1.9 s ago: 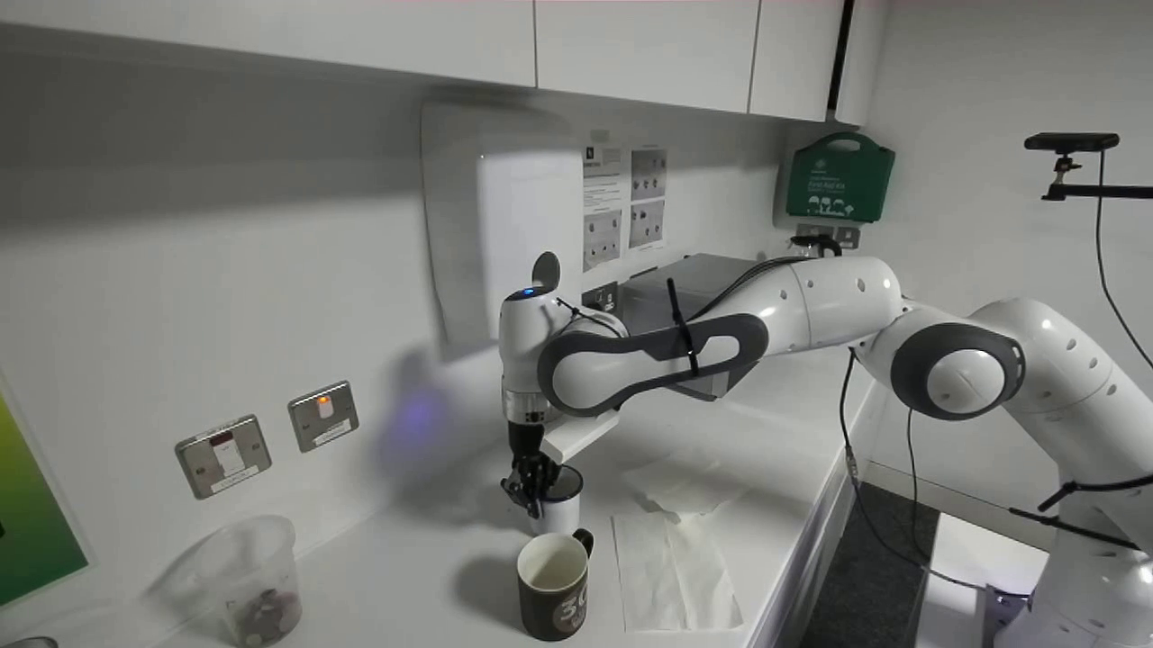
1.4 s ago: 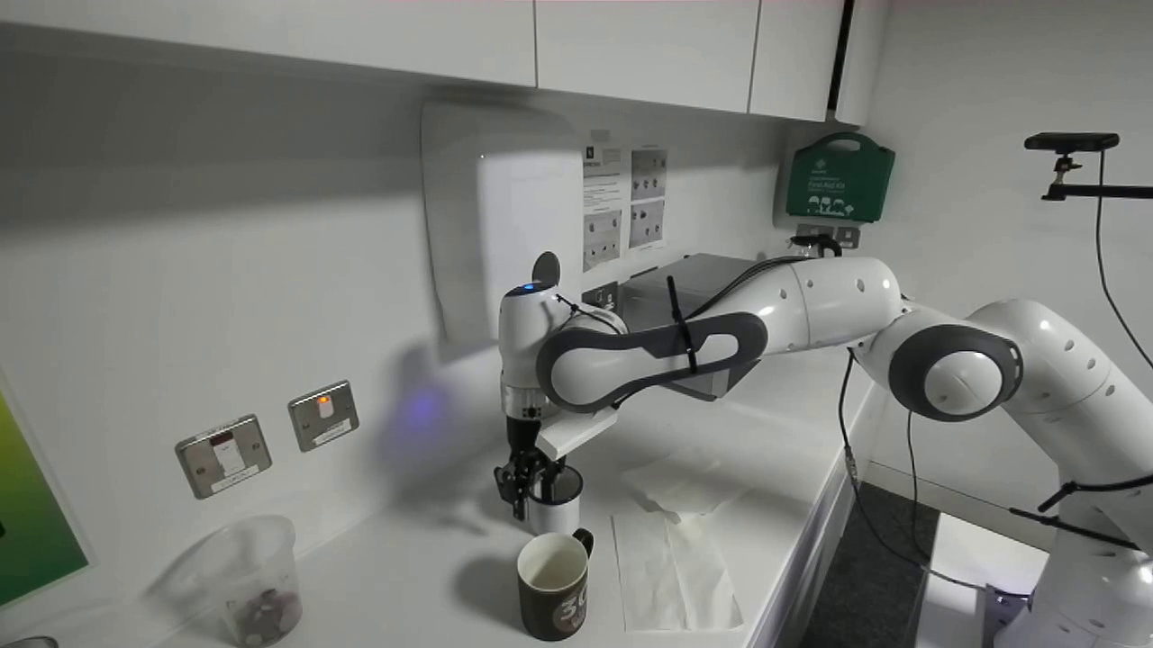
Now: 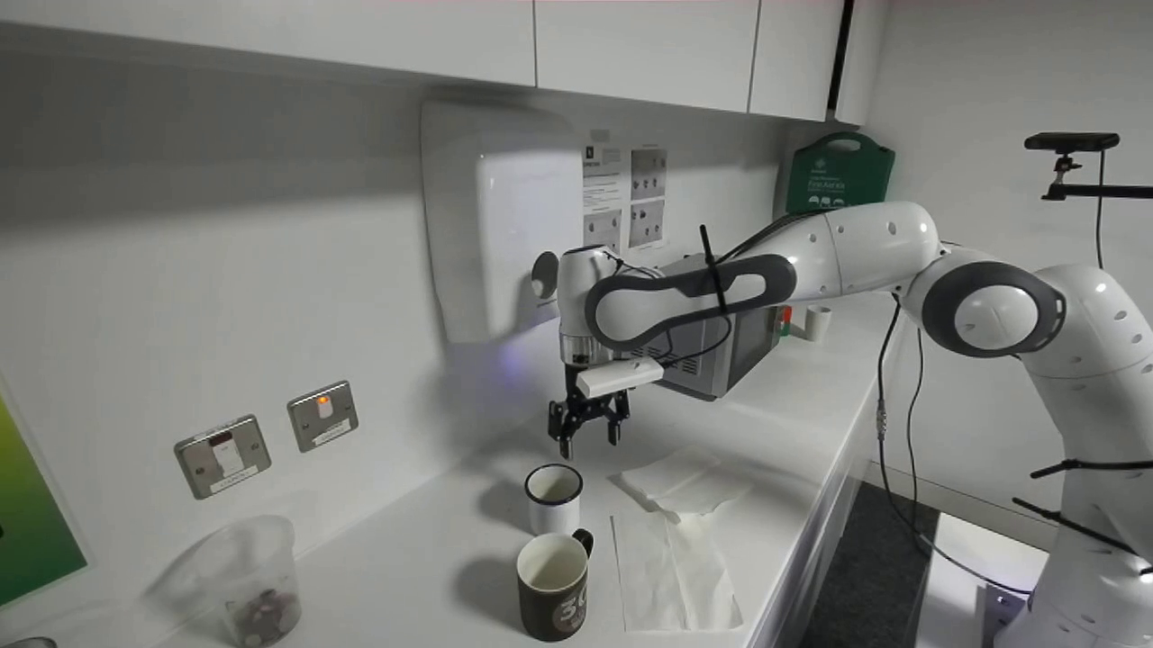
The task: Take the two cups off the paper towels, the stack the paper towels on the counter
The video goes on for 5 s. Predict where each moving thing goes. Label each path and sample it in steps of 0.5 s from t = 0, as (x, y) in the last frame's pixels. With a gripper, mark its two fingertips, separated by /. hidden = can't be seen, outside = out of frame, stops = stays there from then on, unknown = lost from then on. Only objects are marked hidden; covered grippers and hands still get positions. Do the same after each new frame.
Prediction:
gripper: (611, 443)/(568, 458) (649, 453)/(607, 471) (682, 452)/(649, 476) (688, 461)/(673, 490) (673, 479)/(660, 504) (667, 478)/(644, 499) (680, 480)/(644, 497) (709, 468)/(673, 489) (715, 466)/(683, 493) stops

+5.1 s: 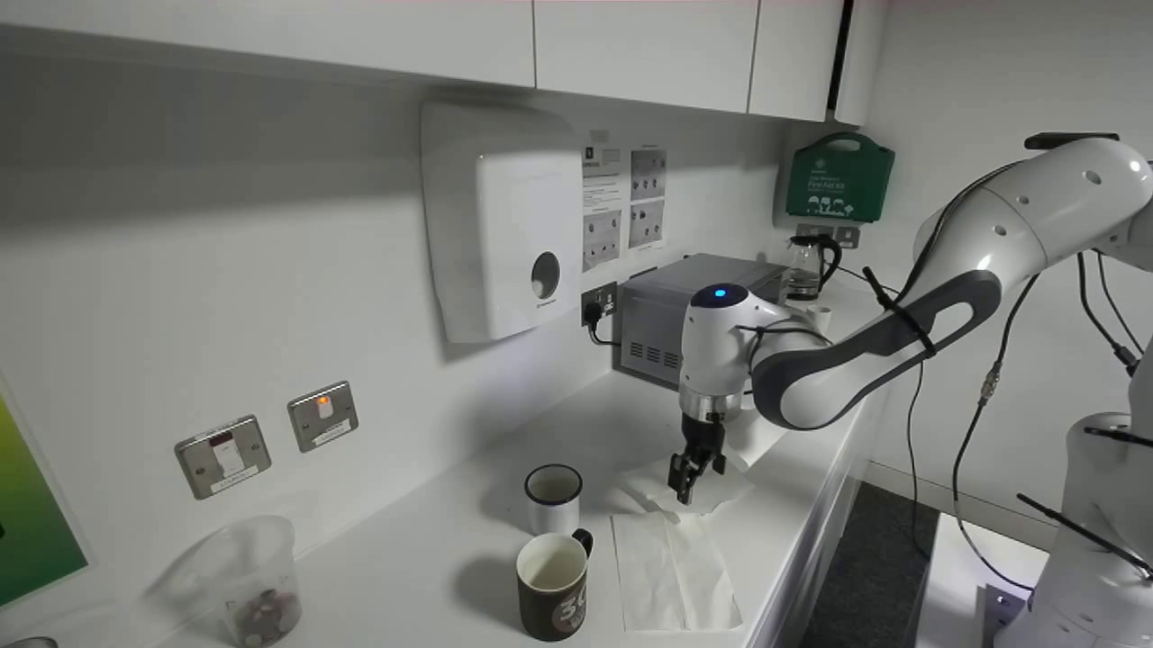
gripper: (715, 471)/(683, 500) (702, 456)/(668, 483) (692, 459)/(658, 488) (690, 474)/(659, 507) (691, 480)/(664, 516) (693, 487)/(670, 520) (687, 496)/(675, 512) (693, 482)/(668, 517) (691, 475)/(664, 510) (696, 472)/(669, 508) (695, 473)/(672, 503)

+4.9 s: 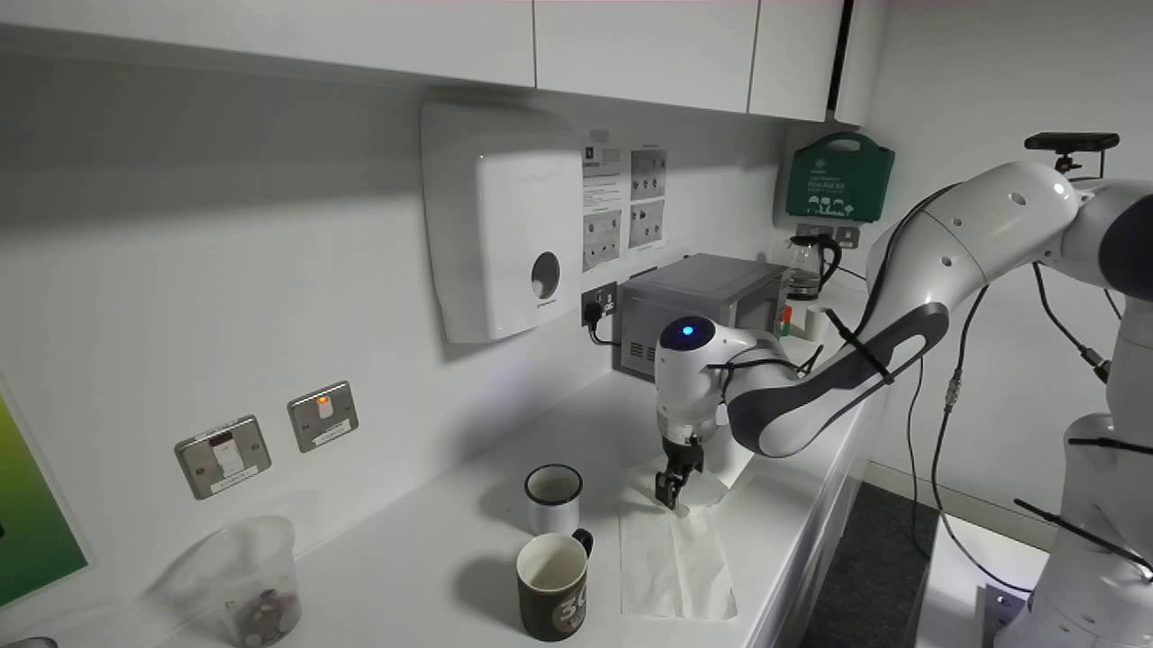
gripper: (696, 470)/(670, 504) (690, 482)/(678, 498) (684, 490)/(684, 491) (687, 487)/(681, 494) (695, 475)/(674, 501) (704, 466)/(677, 501) (705, 464)/(678, 499) (707, 464)/(681, 498) (702, 475)/(688, 494) (696, 485)/(695, 485) (695, 484)/(695, 484)

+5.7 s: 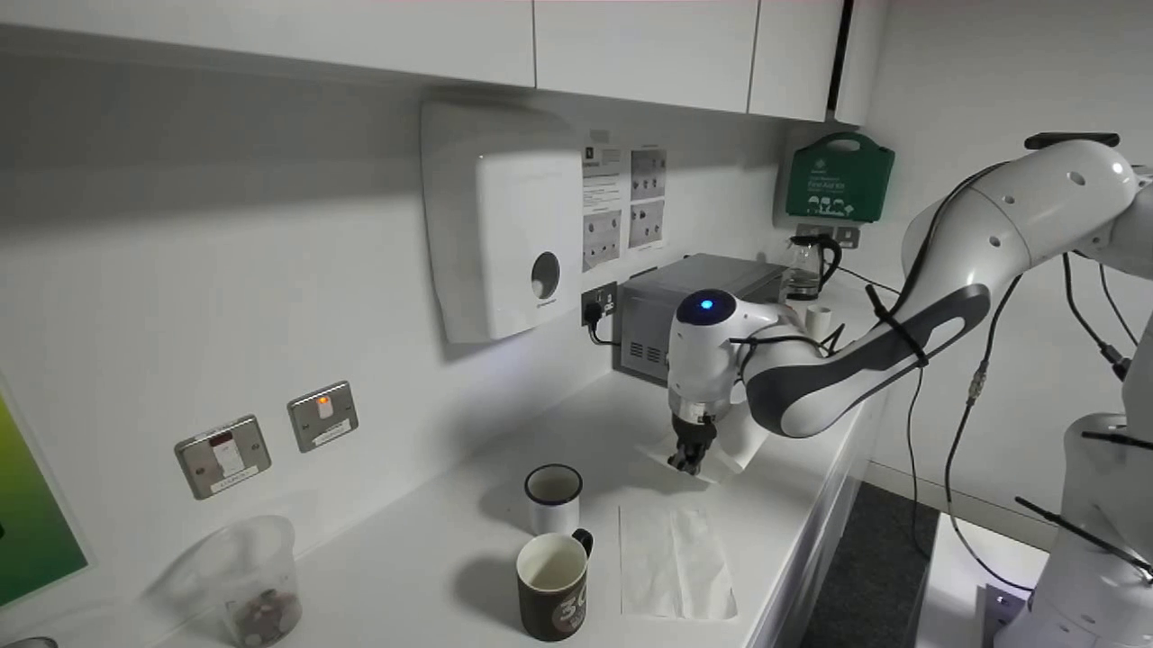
white paper towel: (688, 457) (685, 468) (683, 479) (681, 485) (680, 491) (678, 499) (676, 509) (677, 528) (679, 528) (677, 518) (675, 519)
white paper towel: (676, 562) (676, 562) (676, 562) (676, 562) (676, 562) (673, 565) (669, 571) (660, 580) stops
gripper: (690, 470)/(690, 471) (685, 479)/(685, 480) (683, 491)/(683, 491) (683, 504)/(683, 505) (683, 508)/(683, 508) (684, 508)/(683, 509) (685, 516)/(685, 517) (689, 549)/(689, 550) (696, 548)/(696, 548) (695, 528)/(695, 529) (703, 514)/(703, 515)

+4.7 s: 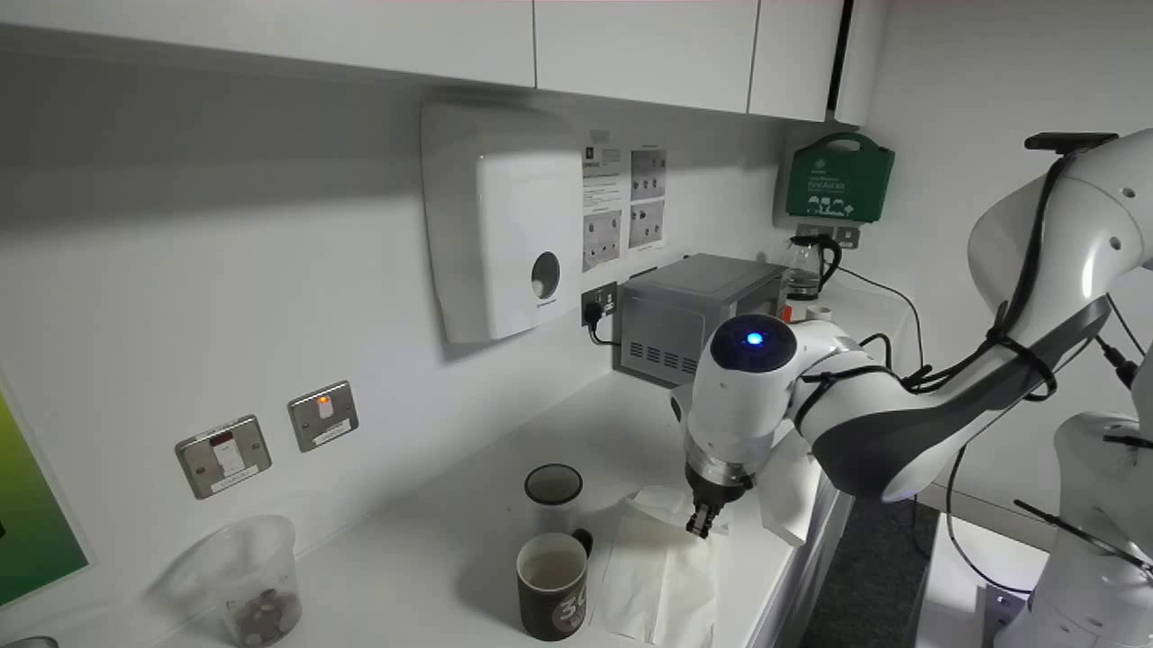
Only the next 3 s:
white paper towel: (676, 515) (674, 522) (671, 528) (664, 535) (659, 552) (659, 577) (659, 585)
gripper: (699, 521)/(699, 522) (703, 515)/(703, 515) (701, 520)/(701, 520) (692, 529)/(692, 529) (688, 548)/(688, 548) (691, 534)/(682, 572) (694, 516)/(679, 584)

